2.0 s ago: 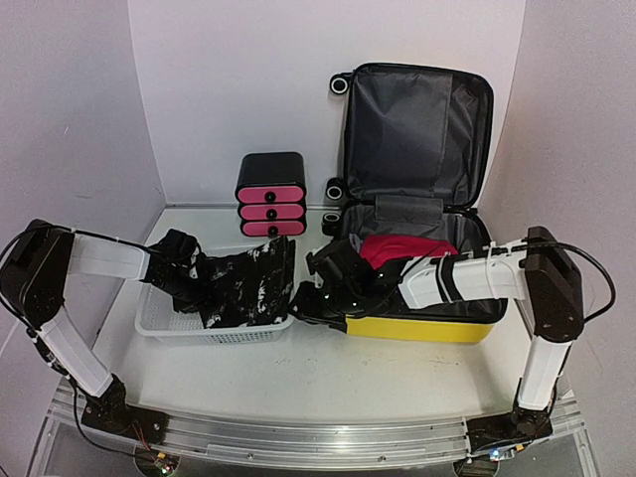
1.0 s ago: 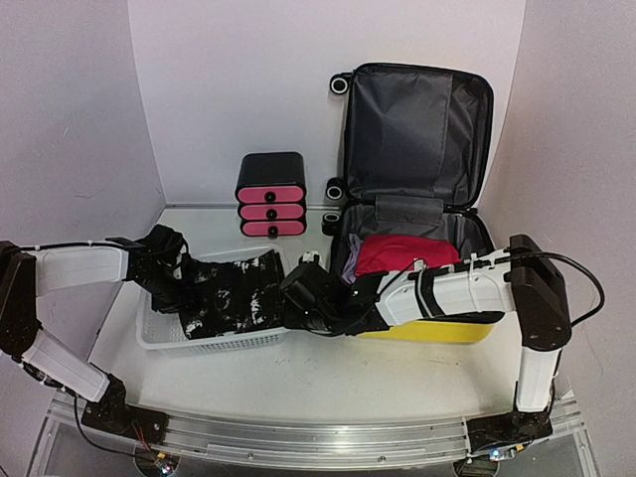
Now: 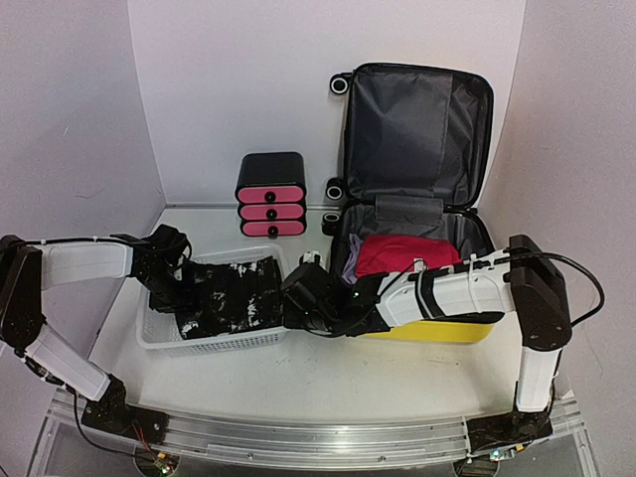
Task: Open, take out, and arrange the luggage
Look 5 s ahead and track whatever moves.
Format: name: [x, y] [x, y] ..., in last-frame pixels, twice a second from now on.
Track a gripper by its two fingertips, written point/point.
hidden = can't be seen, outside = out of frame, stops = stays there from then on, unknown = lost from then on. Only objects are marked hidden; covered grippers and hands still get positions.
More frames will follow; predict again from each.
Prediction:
robot's left gripper: [185, 310]/[190, 309] [162, 298]/[184, 297] [184, 287]/[198, 286] [182, 323]/[189, 322] [184, 278]/[208, 276] [234, 255]/[256, 253] [266, 260]/[287, 256] [274, 261]/[295, 256] [276, 253]/[297, 248] [277, 250]/[299, 242] [312, 245]/[333, 225]
robot's right gripper: [292, 308]/[297, 309] [292, 308]/[297, 309] [291, 308]/[296, 309] [290, 309]/[295, 309] [274, 309]/[309, 298] [363, 245]/[397, 225] [369, 282]/[386, 265] [366, 281]/[380, 262] [362, 281]/[375, 260] [369, 267]/[369, 266] [378, 254]/[379, 253]

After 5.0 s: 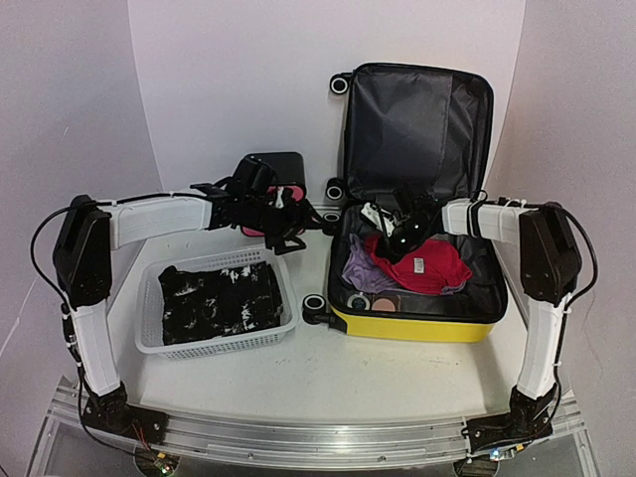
red shirt: [417, 264] [418, 264] [418, 264] [419, 265] [420, 265] [421, 265] [422, 266] [418, 271] [381, 275] [316, 281] [252, 286]
robot's left gripper: [307, 246]/[328, 227] [358, 254]/[373, 229] [365, 255]/[380, 229] [371, 260]/[382, 236] [374, 257]/[383, 234] [377, 251]/[383, 232] [381, 241]/[382, 237] [391, 252]/[393, 251] [386, 222]/[387, 221] [302, 230]/[304, 229] [217, 247]/[219, 246]
robot's right gripper: [378, 254]/[379, 253] [382, 255]/[383, 254] [382, 255]/[383, 254] [384, 257]/[384, 256] [384, 256]/[385, 256] [384, 253]/[385, 252] [386, 251]/[387, 250] [397, 244]/[417, 237] [421, 237]/[449, 233] [420, 244]/[447, 241] [410, 242]/[438, 239]

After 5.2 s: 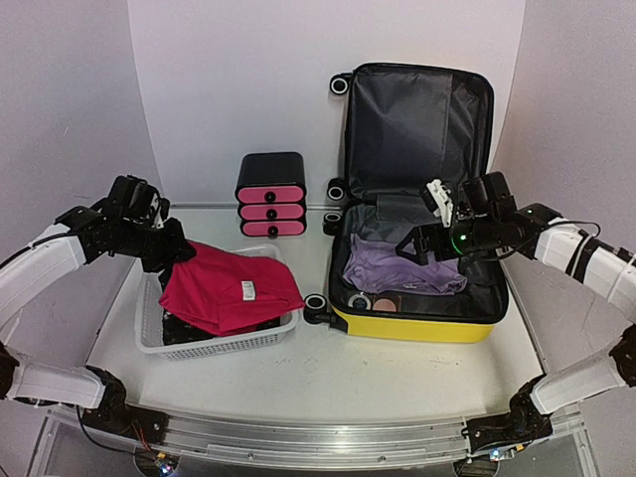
red shirt: [230, 288] [215, 300] stops
robot's left gripper: [192, 253]/[193, 252] [176, 280]/[178, 279] [143, 296]/[163, 289] [164, 295]/[168, 294] [168, 309]/[182, 304] [184, 242]/[207, 233] [224, 243]/[245, 234] [227, 242]/[247, 233] [231, 243]/[251, 231] [252, 244]/[270, 227] [314, 245]/[330, 222]
robot's right gripper: [397, 250]/[426, 245] [362, 265]/[391, 253] [352, 271]/[381, 257] [348, 274]/[377, 259] [360, 276]/[391, 258] [356, 273]/[388, 263] [340, 266]/[365, 265] [342, 273]/[365, 272] [352, 270]/[353, 270] [362, 252]/[363, 252] [361, 253]/[361, 253]

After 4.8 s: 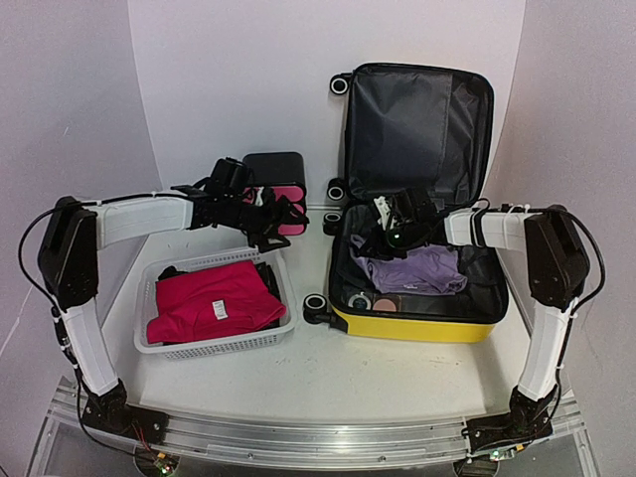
robot's left gripper: [291, 242]/[308, 222] [333, 253]/[347, 229] [317, 248]/[334, 227] [289, 243]/[306, 224] [282, 247]/[300, 228] [282, 248]/[300, 229] [282, 249]/[301, 227] [320, 245]/[337, 220] [357, 260]/[372, 231] [374, 265]/[388, 232] [376, 262]/[384, 241]
robot's right gripper: [360, 253]/[361, 253] [364, 248]/[364, 248] [358, 263]/[379, 259] [358, 278]/[376, 268] [349, 277]/[367, 265] [345, 282]/[366, 270] [351, 279]/[356, 276] [365, 263]/[367, 262] [373, 257]/[374, 257] stops

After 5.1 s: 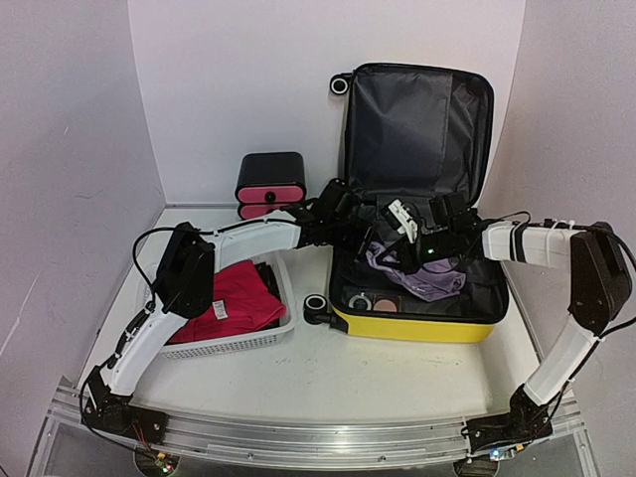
purple shirt: [419, 269] [410, 272] [369, 263] [299, 268] [252, 288] [219, 300] [215, 299] stops
robot's left gripper: [378, 257]/[383, 246] [386, 253]/[388, 251] [368, 223]/[370, 222] [263, 237]/[265, 236] [201, 277]/[203, 275] [182, 292]/[184, 291] [174, 286]/[176, 285] [139, 281]/[165, 275] [164, 300]/[170, 297] [150, 290]/[173, 280] [129, 291]/[155, 283]
robot's right gripper: [377, 260]/[378, 259] [397, 237]/[421, 229] [417, 234]/[447, 229] [414, 227]/[443, 223] [410, 228]/[440, 224] [400, 236]/[430, 231] [398, 240]/[427, 234] [397, 242]/[428, 234] [382, 251]/[411, 240] [379, 259]/[410, 247] [385, 273]/[416, 259]

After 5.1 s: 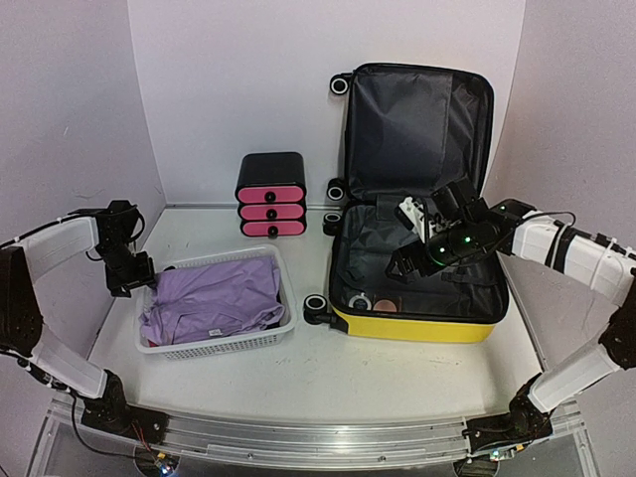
white plastic basket: [216, 303] [218, 296] [187, 293] [156, 283] [153, 263] [155, 258] stops
red shirt: [214, 302] [216, 295] [185, 291] hidden hidden hidden hidden hidden hidden hidden hidden
purple shirt: [212, 301] [215, 293] [185, 288] [155, 276] [153, 257] [155, 252] stops
robot's left gripper: [130, 294]/[153, 287] [142, 298]/[149, 295] [119, 321]/[122, 317] [109, 330]/[109, 324] [117, 298]/[117, 292] [104, 286]/[116, 250] [186, 207]/[212, 190] [223, 187]/[241, 168] [238, 193]/[251, 175] [242, 196]/[251, 180] [238, 205]/[248, 191]
robot's right gripper: [387, 274]/[418, 260] [392, 274]/[423, 259] [392, 274]/[423, 259] [393, 275]/[424, 259] [394, 275]/[425, 260] [393, 258]/[425, 246] [318, 212]/[343, 221] [296, 185]/[317, 199] [295, 190]/[314, 205] [292, 189]/[303, 198] [293, 198]/[303, 206]

